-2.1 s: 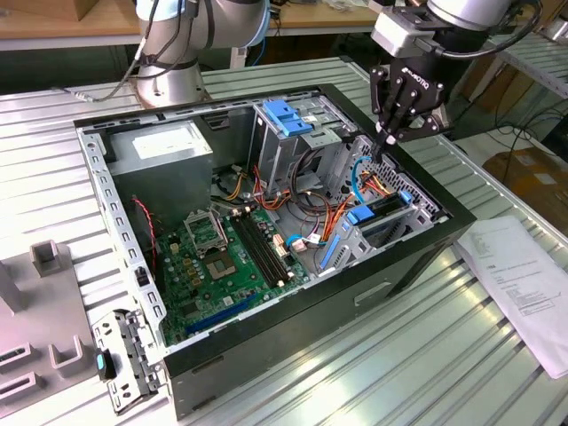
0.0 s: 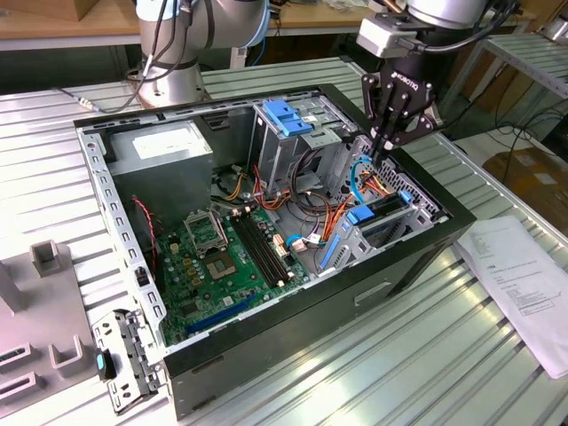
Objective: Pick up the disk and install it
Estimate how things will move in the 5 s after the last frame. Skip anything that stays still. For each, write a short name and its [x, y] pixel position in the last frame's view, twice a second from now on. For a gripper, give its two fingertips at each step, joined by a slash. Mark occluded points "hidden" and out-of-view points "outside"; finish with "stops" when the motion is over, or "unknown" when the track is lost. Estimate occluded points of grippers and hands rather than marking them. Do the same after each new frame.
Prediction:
gripper: [377, 154]/[380, 157] [379, 158]/[380, 159] [380, 160]/[381, 160] [379, 160]/[382, 163] [379, 162]/[383, 165] [380, 164]/[385, 167] [381, 165]/[384, 168] [380, 169]/[383, 172] [380, 177]/[383, 180] [385, 186]/[388, 189] [385, 187]/[388, 190]

